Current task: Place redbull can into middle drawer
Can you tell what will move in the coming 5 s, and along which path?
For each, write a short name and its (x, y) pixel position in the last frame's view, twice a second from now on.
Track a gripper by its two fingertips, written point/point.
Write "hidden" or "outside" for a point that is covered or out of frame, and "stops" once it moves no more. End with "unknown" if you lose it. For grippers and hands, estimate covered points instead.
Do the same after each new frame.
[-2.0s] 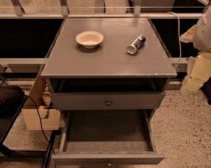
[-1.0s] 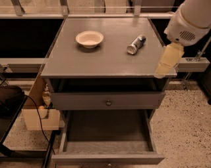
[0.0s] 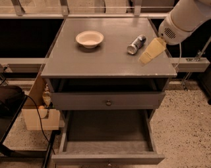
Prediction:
robot gripper with yellow fingers: (140, 64)/(160, 33) (138, 63)/(159, 33) (132, 59)/(158, 32) (128, 53)/(163, 34) (126, 49)/(167, 35) (126, 47)/(169, 35) (126, 44)/(168, 34) (126, 41)/(167, 33) (125, 39)/(166, 34) (124, 38)/(165, 35) (123, 38)/(163, 37)

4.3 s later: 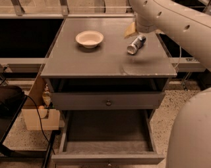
silver and blue Red Bull can: (136, 44) (136, 44) (136, 44) (136, 44) (136, 44) (136, 44) (136, 44) (136, 44) (136, 44) (135, 44) (132, 45)
robot gripper with yellow fingers: (125, 38)/(166, 34) (124, 38)/(164, 37) (123, 38)/(162, 39) (121, 39)/(159, 40) (121, 39)/(157, 42) (122, 39)/(156, 45) (121, 39)/(155, 46) (120, 38)/(154, 46) (118, 38)/(151, 46) (119, 40)/(147, 46) (124, 44)/(137, 47)

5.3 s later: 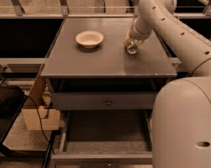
silver and blue Red Bull can: (131, 44) (132, 44) (133, 43) (137, 42) (142, 42) (142, 39) (142, 36) (146, 33) (148, 32) (149, 32) (150, 31)
robot gripper with yellow fingers: (126, 44)/(137, 46) (126, 43)/(137, 45) (127, 42)/(137, 44) (131, 41)/(139, 41) (135, 41)/(141, 39) (135, 39)/(141, 36) (136, 36)/(140, 33) (140, 34)/(144, 31) (142, 35)/(145, 31) (143, 34)/(146, 30) (143, 33)/(147, 28)

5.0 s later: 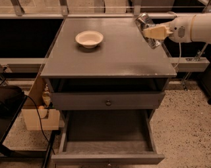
silver and blue Red Bull can: (150, 31) (154, 33) (157, 36) (160, 37) (159, 39) (158, 46) (155, 64) (152, 79) (147, 95) (146, 97) (142, 103)
robot gripper with yellow fingers: (143, 33)/(147, 28) (147, 36)/(151, 30) (151, 39)/(155, 32) (154, 41)/(158, 34) (154, 43)/(157, 35) (153, 51)/(157, 42) (150, 69)/(154, 59) (148, 85)/(152, 73) (144, 101)/(147, 88) (143, 103)/(146, 90) (140, 109)/(141, 95)

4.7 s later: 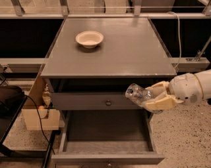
silver and blue Red Bull can: (144, 99) (141, 105) (138, 111) (137, 117) (137, 120) (137, 122) (135, 125) (133, 128) (131, 131) (130, 133) (127, 137)
robot gripper with yellow fingers: (142, 105)/(144, 91) (139, 111)/(140, 97) (137, 117)/(136, 103) (138, 124)/(135, 110) (138, 126)/(134, 113) (137, 128)/(134, 115) (135, 131)/(132, 118) (132, 134)/(130, 122) (130, 136)/(128, 124) (129, 139)/(127, 127) (128, 143)/(124, 132)

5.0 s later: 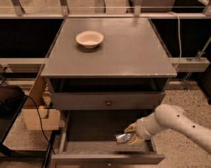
silver and blue Red Bull can: (127, 137) (126, 139) (124, 139) (122, 138) (121, 137) (120, 137) (120, 136) (118, 137) (118, 138) stops
robot gripper with yellow fingers: (128, 143)/(124, 132) (126, 145)/(123, 134) (124, 145)/(121, 134) (121, 143)/(120, 133) (120, 142)/(119, 132) (120, 142)/(118, 131) (119, 141)/(118, 131) (118, 142)/(117, 131) (117, 143)/(117, 133) stops

